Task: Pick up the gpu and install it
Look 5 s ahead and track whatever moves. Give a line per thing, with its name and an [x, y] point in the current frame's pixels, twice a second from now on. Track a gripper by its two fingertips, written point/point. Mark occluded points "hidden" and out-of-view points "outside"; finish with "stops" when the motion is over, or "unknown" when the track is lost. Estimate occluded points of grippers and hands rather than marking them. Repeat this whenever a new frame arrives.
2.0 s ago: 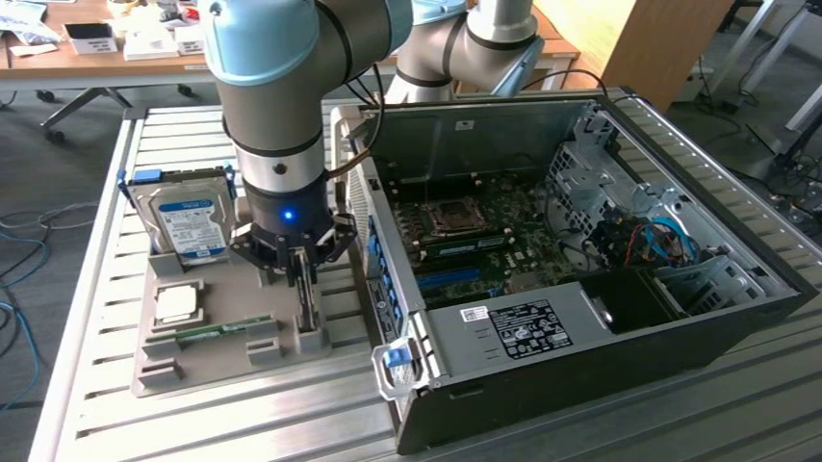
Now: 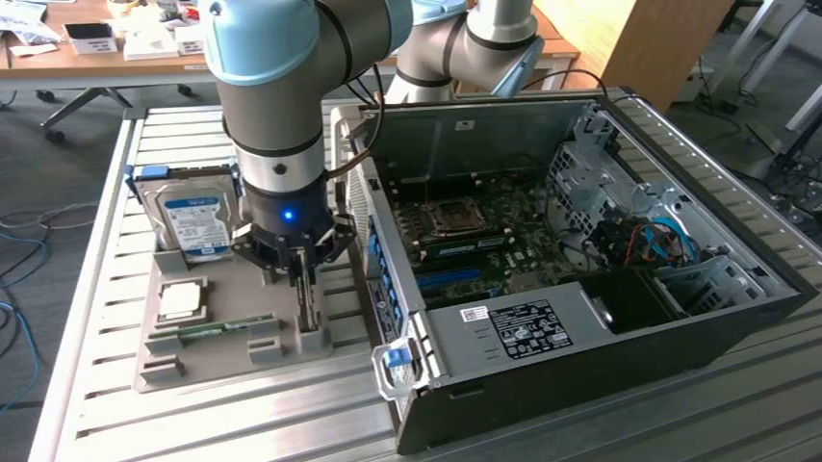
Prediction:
graphics card: [306, 286] [306, 286] [306, 286] [306, 286] [305, 284] [304, 282] [303, 279] [303, 277] [302, 274] [302, 271] [301, 264]
gripper: [309, 280]/[295, 282] [309, 280]/[295, 282] [309, 280]/[295, 282] [309, 280]/[295, 282] [309, 279]/[295, 282] [309, 277]/[294, 280] [308, 273]/[294, 275] [308, 271]/[293, 273] [308, 271]/[293, 273] [308, 266]/[293, 269] [307, 259]/[292, 262]

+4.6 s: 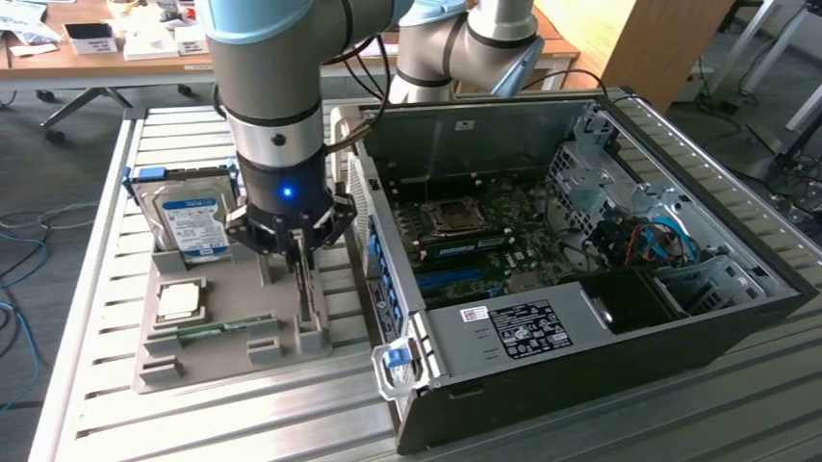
graphics card: [302, 271] [301, 262] [299, 254] [298, 245] [297, 237] [296, 228] [294, 219] [293, 210] [292, 203] [291, 196] [291, 189]
gripper: [307, 265]/[292, 267] [307, 258]/[291, 260] [306, 249]/[290, 251] [305, 239]/[289, 241] [304, 230]/[287, 232] [303, 222]/[286, 224] [302, 214]/[285, 216] [301, 206]/[284, 209] [301, 201]/[283, 203] [300, 196]/[282, 198] [299, 187]/[281, 189]

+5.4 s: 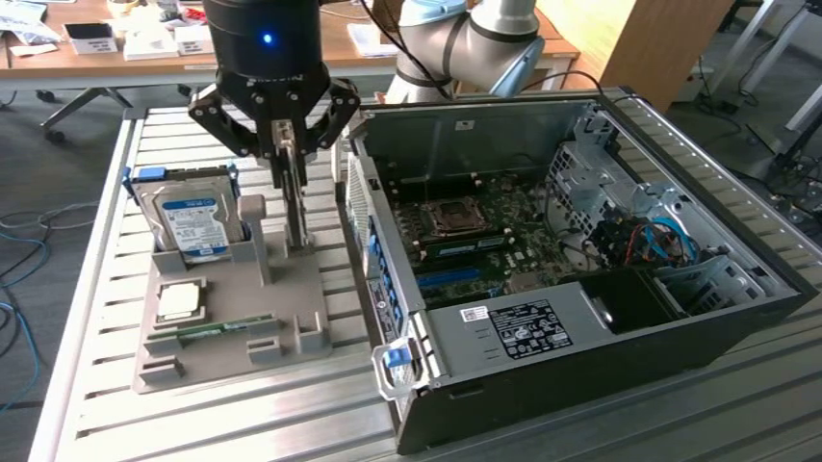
graphics card: [290, 184] [290, 177] [289, 171] [289, 165] [288, 160] [288, 157] [288, 157] [291, 156] [297, 155] [307, 154] [321, 152]
gripper: [298, 179]/[280, 181] [298, 172]/[279, 174] [297, 167]/[278, 169] [297, 162]/[277, 164] [296, 158]/[277, 160] [296, 155]/[276, 157] [296, 155]/[276, 157] [298, 155]/[279, 157] [305, 155]/[285, 156] [314, 154]/[295, 155] [328, 152]/[309, 154]

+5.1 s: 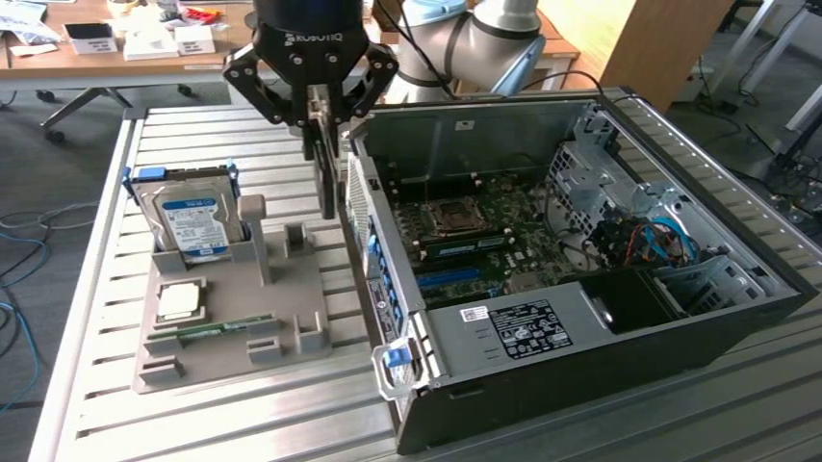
graphics card: [324, 151] [340, 151] [356, 150] [373, 149] [390, 148] [405, 148] [420, 148] [435, 145] [449, 144] [463, 144] [475, 143]
gripper: [330, 152]/[312, 154] [344, 151]/[326, 153] [360, 149]/[342, 151] [376, 148]/[358, 150] [391, 147]/[373, 148] [406, 145]/[389, 147] [421, 144]/[404, 145] [436, 142]/[419, 144] [450, 141]/[434, 143] [463, 140]/[447, 142] [473, 139]/[458, 140]

